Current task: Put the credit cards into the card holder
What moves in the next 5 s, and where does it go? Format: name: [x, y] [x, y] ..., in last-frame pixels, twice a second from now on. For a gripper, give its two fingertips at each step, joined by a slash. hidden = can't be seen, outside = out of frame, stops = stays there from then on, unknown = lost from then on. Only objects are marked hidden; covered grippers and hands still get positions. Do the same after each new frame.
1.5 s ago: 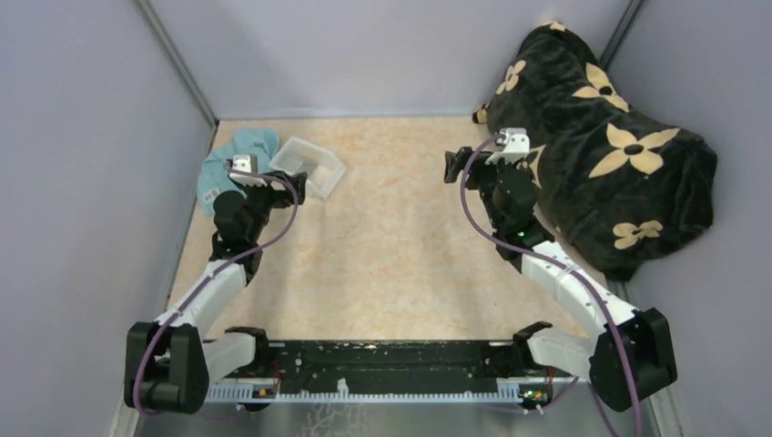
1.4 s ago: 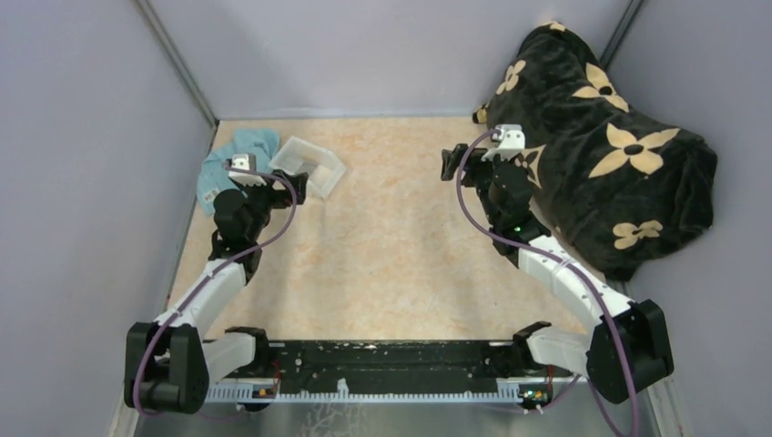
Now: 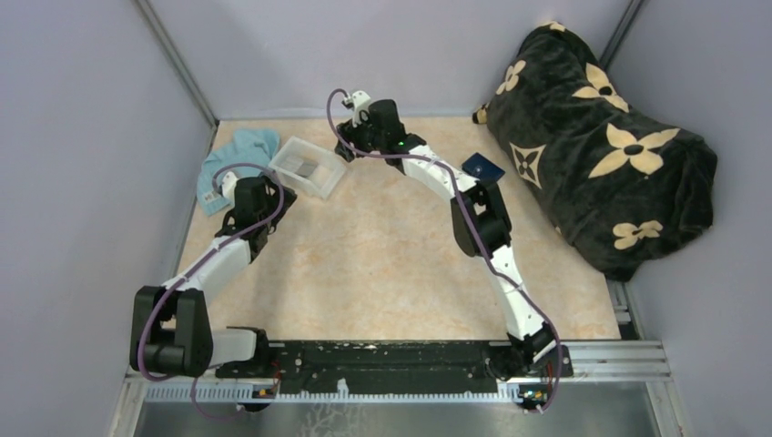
white plastic tray: [308, 167] [308, 167] [308, 167] [307, 166] [321, 185] [340, 210] [344, 218] stops
navy blue card holder: [482, 170] [482, 170] [482, 170] [482, 170] [482, 170] [482, 170] [482, 170] [482, 170] hidden [477, 177] [466, 193]
gold credit card: [309, 163] [309, 163] [309, 163] [308, 161] [320, 177] [339, 199] [342, 206] stops
grey credit cards: [302, 167] [302, 167] [302, 167] [302, 165] [314, 184] [331, 207] [334, 213] stops
robot's left gripper: [273, 213]/[291, 191] [274, 212]/[290, 188] [274, 211]/[290, 187] [275, 214]/[290, 189] [269, 220]/[285, 194] [268, 239]/[284, 213] [268, 241]/[284, 215] [268, 239]/[285, 214] [272, 234]/[289, 210] [276, 231]/[293, 207] [278, 231]/[295, 207]
robot's right gripper: [335, 151]/[349, 141] [330, 161]/[343, 152] [329, 162]/[337, 156] [330, 164]/[331, 163] [348, 183]/[348, 183] [367, 207]/[368, 207] [369, 215]/[375, 207] [382, 174]/[396, 166] [453, 149]/[472, 150] [461, 152]/[484, 155] [470, 158]/[488, 159]

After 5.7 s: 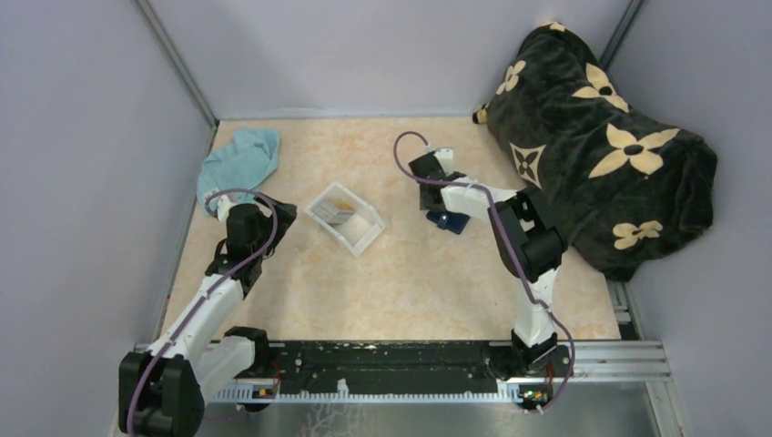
navy blue card holder: [449, 217] [419, 254] [411, 261] [409, 260] [407, 259] [406, 258] [405, 258] [405, 258] [405, 254] [404, 247] [402, 245]
robot's left gripper: [276, 230]/[293, 206] [281, 233]/[299, 210] [292, 236]/[313, 218] [304, 237]/[326, 224] [303, 240]/[327, 228] [317, 247]/[342, 240] [351, 275]/[375, 276] [365, 284]/[388, 286] [374, 281]/[397, 284] [378, 278]/[401, 282] [380, 270]/[404, 273]
robot's right gripper: [433, 204]/[450, 204] [399, 234]/[420, 229] [439, 244]/[448, 243] [440, 269]/[443, 269] [431, 247]/[435, 248] [426, 224]/[434, 224] [426, 261]/[430, 261] [422, 273]/[425, 273] [425, 258]/[428, 258] [426, 240]/[429, 240] [416, 224]/[424, 224]

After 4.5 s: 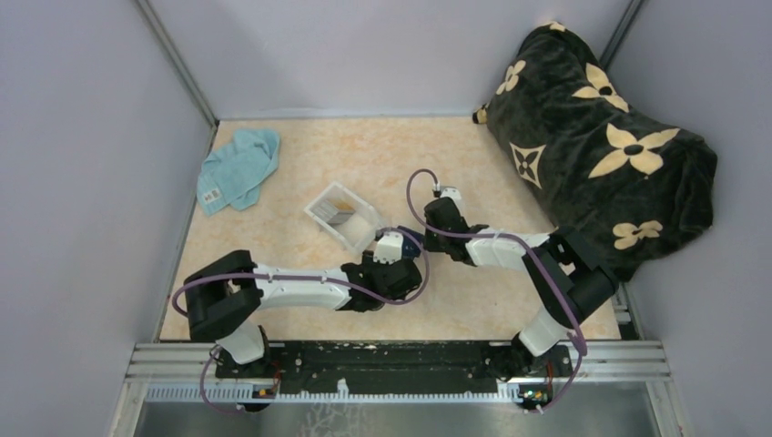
robot's left gripper: [378, 277]/[401, 281] [380, 270]/[404, 272] [369, 231]/[403, 231] [344, 216]/[378, 208] [306, 227]/[333, 209] [300, 234]/[324, 215] [298, 250]/[316, 233] [307, 256]/[322, 242] [314, 253]/[326, 241] [317, 250]/[328, 239] [319, 249]/[329, 239]
robot's right gripper: [426, 239]/[428, 239] [416, 224]/[424, 224] [412, 190]/[428, 188] [376, 175]/[393, 168] [340, 195]/[355, 187] [326, 200]/[339, 191] [326, 209]/[339, 201] [323, 209]/[335, 202] [323, 209]/[332, 203] stops

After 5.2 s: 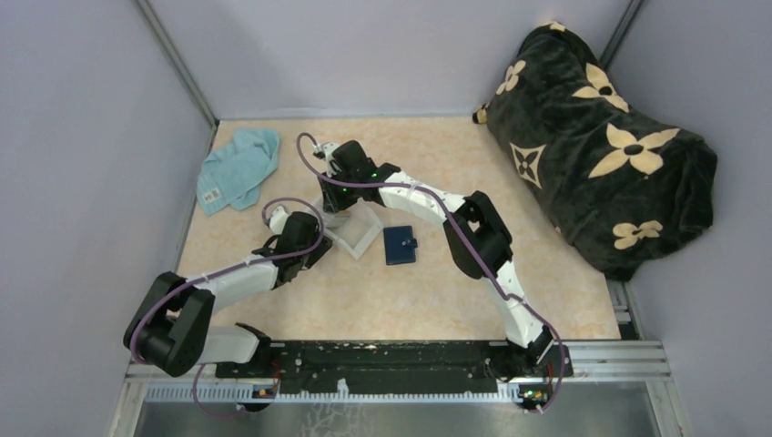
gold credit card: [343, 209] [341, 209] [346, 209] [369, 218] [398, 263] [407, 290] [400, 294] [400, 287] [403, 274] [407, 259] [406, 257]
robot's left gripper: [319, 250]/[329, 239] [317, 250]/[327, 240] [311, 250]/[324, 238] [320, 238]/[344, 228] [359, 249]/[380, 262] [381, 271]/[394, 292] [396, 278]/[403, 295] [401, 285]/[401, 285] [402, 270]/[402, 270] [410, 259]/[410, 259] [408, 255]/[408, 255]
robot's right gripper: [324, 210]/[329, 207] [326, 208]/[329, 206] [340, 197]/[340, 197] [370, 201]/[370, 201] [403, 254]/[403, 254] [409, 273]/[409, 273] [400, 274]/[400, 274] [401, 267]/[401, 267] [412, 258]/[420, 253] [411, 258]/[418, 255] [410, 259]/[411, 258]

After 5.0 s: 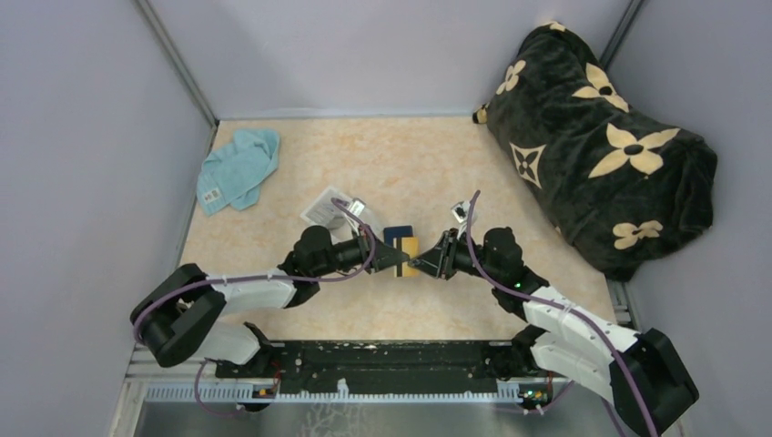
gold credit card: [407, 257] [405, 254] [403, 241] [400, 226] [403, 236] [407, 241] [412, 240] [416, 240] [420, 240] stops
robot's left gripper: [408, 256]/[408, 256] [407, 252]/[410, 252] [377, 241]/[390, 236] [365, 252]/[372, 250] [376, 255]/[378, 254] [378, 257]/[380, 256] [378, 258]/[380, 258] [379, 256]/[381, 256] [381, 254]/[383, 253] stops
robot's right gripper: [409, 259]/[412, 258] [410, 256]/[410, 256] [409, 238]/[409, 238] [402, 223]/[402, 223] [404, 231]/[404, 231] [408, 240]/[408, 240] [415, 236]/[415, 236] [425, 241]/[425, 241] stops

